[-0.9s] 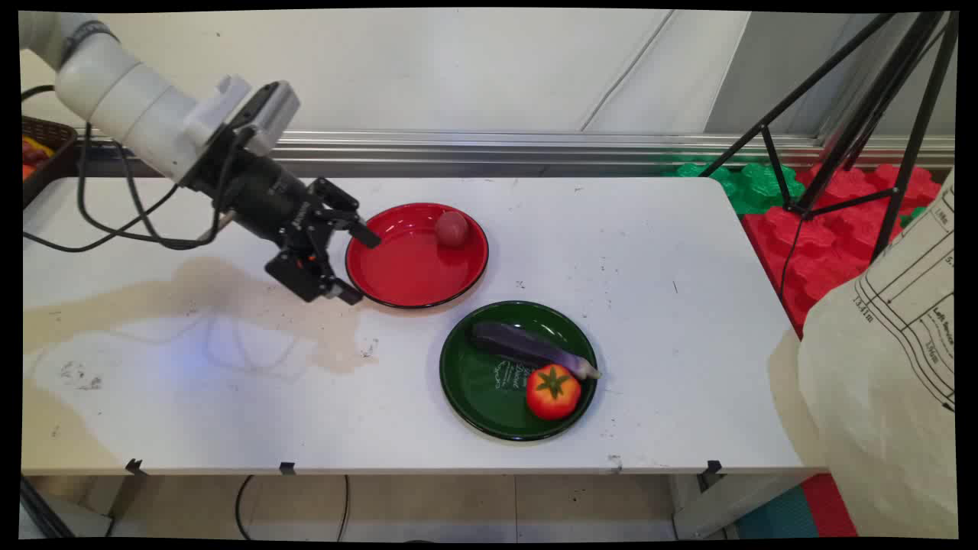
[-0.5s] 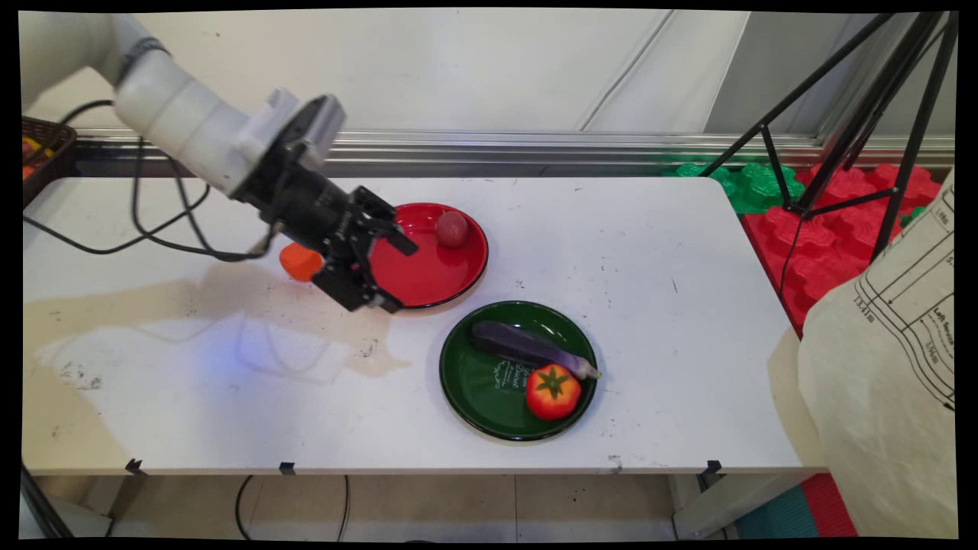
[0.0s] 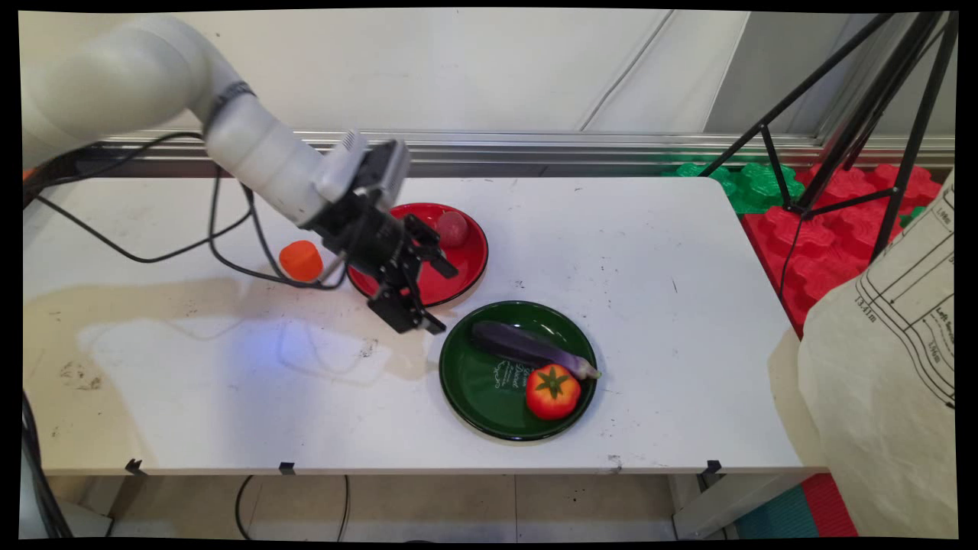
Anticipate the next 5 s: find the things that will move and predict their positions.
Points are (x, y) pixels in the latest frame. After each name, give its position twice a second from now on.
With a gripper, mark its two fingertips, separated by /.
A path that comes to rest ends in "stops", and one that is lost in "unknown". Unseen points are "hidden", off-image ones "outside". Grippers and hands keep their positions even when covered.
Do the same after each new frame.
purple eggplant: (530, 348) (530, 348) (530, 348) (530, 348) (533, 350) (535, 347) (524, 335) (499, 318) (446, 303) (381, 300) (343, 309)
black two-finger gripper: (454, 273)/(442, 330) (472, 299)/(458, 352) (485, 311)/(472, 364) (491, 321)/(479, 364) (492, 328)/(484, 359) (491, 326)/(483, 355) (474, 315)/(467, 344) (449, 303)/(442, 333) (395, 286)/(386, 319) (331, 282)/(323, 315) (296, 292)/(288, 324)

